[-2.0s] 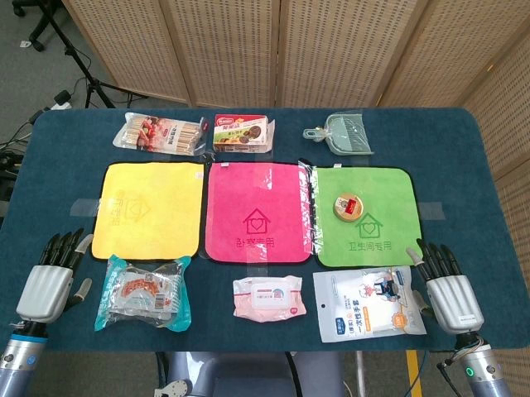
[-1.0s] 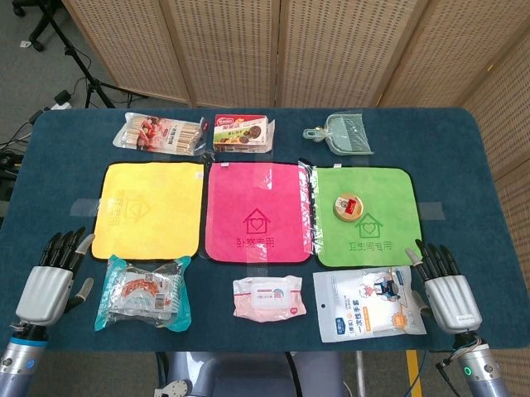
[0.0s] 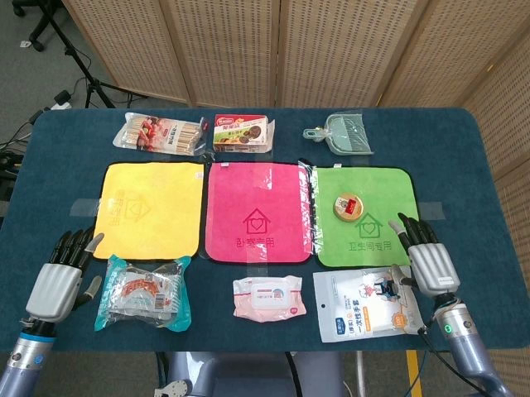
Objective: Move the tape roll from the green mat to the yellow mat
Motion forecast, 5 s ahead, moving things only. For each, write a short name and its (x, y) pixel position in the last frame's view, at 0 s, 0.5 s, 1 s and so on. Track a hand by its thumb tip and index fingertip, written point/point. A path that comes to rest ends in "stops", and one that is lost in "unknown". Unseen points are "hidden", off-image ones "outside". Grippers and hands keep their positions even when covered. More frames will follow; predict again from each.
tan tape roll with red label: (349, 208) (349, 208) (349, 208) (349, 208) (349, 208) (349, 208) (346, 208) (342, 206) (340, 205) (339, 205) (335, 208)
left robot hand: (99, 278)/(102, 235) (99, 275)/(102, 233) (99, 275)/(104, 233) (102, 278)/(107, 235) (104, 279)/(110, 236) (106, 280)/(112, 238) (107, 280)/(113, 238) (107, 280)/(113, 238) (108, 281)/(114, 239) stops
right robot hand: (394, 267)/(390, 222) (388, 228)/(396, 187) (378, 208)/(390, 176) (369, 217)/(380, 187) (358, 221)/(367, 192) (346, 224)/(352, 196) (339, 227)/(344, 197) (334, 229)/(337, 199) (334, 226)/(338, 196) (336, 223)/(341, 193) (331, 226)/(333, 196)

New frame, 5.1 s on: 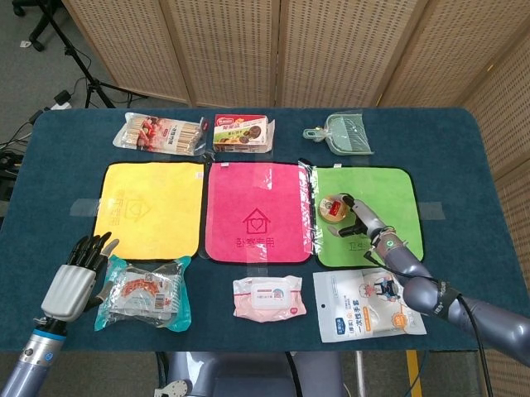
tan tape roll with red label: (334, 208) (325, 213) (315, 219) (303, 225) (292, 231) (282, 238) (273, 244) stops
left robot hand: (111, 283)/(118, 241) (111, 282)/(118, 241) (113, 283)/(119, 241) (113, 283)/(120, 241) (113, 284)/(121, 241) (114, 284)/(122, 242) (115, 285)/(123, 242) (116, 285)/(124, 243) (121, 282)/(130, 241) (133, 277)/(143, 235) (176, 258)/(199, 222)
right robot hand: (330, 227)/(331, 197) (319, 232)/(321, 202) (311, 241)/(310, 208) (301, 246)/(300, 215) (290, 255)/(289, 221) (278, 264)/(277, 231) (275, 264)/(274, 228) (298, 255)/(295, 217) (348, 263)/(344, 220) (412, 291)/(407, 241) (415, 283)/(415, 238)

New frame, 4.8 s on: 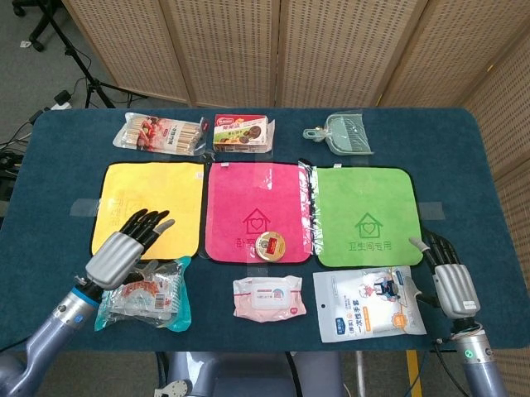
tan tape roll with red label: (270, 246) (270, 246) (270, 246) (270, 246) (268, 244) (258, 236) (238, 227) (206, 218) (164, 215) (144, 214) (144, 214)
left robot hand: (156, 262)/(173, 222) (205, 252)/(238, 222) (248, 254)/(282, 236) (263, 260)/(292, 254) (259, 261)/(284, 260) (247, 258)/(271, 255) (229, 250)/(252, 245) (198, 240)/(220, 231) (157, 234)/(177, 223) (116, 232)/(135, 208) (110, 242)/(120, 190)
right robot hand: (413, 288)/(411, 240) (418, 277)/(422, 235) (427, 270)/(435, 230) (432, 268)/(442, 229) (432, 268)/(442, 229) (429, 270)/(437, 230) (426, 271)/(434, 231) (421, 273)/(428, 234) (419, 273)/(426, 234) stops

